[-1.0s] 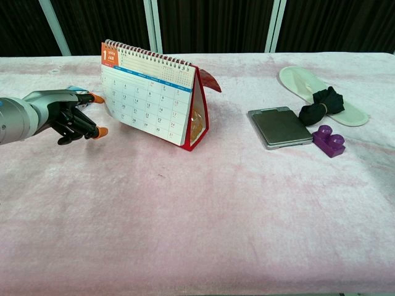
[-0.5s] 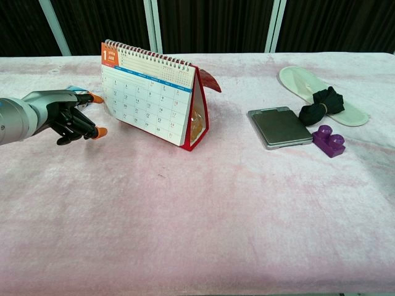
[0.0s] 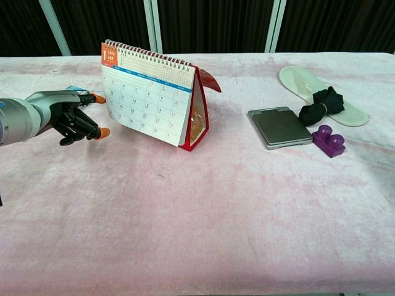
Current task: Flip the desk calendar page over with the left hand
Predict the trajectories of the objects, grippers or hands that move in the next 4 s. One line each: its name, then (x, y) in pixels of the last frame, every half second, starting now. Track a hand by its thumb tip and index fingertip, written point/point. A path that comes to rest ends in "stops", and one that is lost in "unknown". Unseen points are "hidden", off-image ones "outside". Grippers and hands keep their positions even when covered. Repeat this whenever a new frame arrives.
white January calendar page: (147, 95) (146, 95) (144, 87) (138, 53) (127, 25) (157, 25) (173, 43) (173, 69) (172, 79)
five-fingered robot hand: (110, 131)/(106, 101) (114, 136)/(111, 104) (123, 139)/(120, 104) (136, 127)/(144, 90) (150, 79)/(169, 43) (161, 68)/(186, 7) (144, 95)/(175, 38) (139, 92)/(172, 34) (133, 69)/(161, 12)

